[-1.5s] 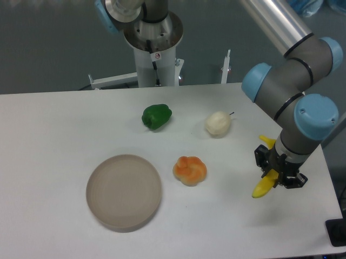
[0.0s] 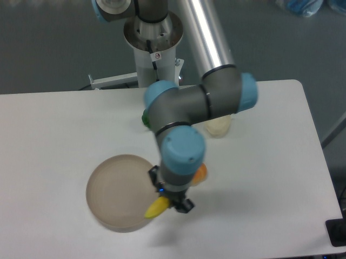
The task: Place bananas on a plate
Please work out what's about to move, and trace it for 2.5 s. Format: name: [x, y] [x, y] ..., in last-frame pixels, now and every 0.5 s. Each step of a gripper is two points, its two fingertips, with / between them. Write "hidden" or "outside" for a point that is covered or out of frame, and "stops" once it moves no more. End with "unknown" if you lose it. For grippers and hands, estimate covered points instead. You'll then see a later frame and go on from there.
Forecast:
yellow banana: [167, 188] [136, 190] [132, 190] [131, 193] stops
gripper: [163, 203]/[160, 199] [137, 204]/[133, 201] [133, 203]/[129, 198] [139, 215]/[120, 194] [178, 209]/[153, 188] [244, 197]/[219, 175]

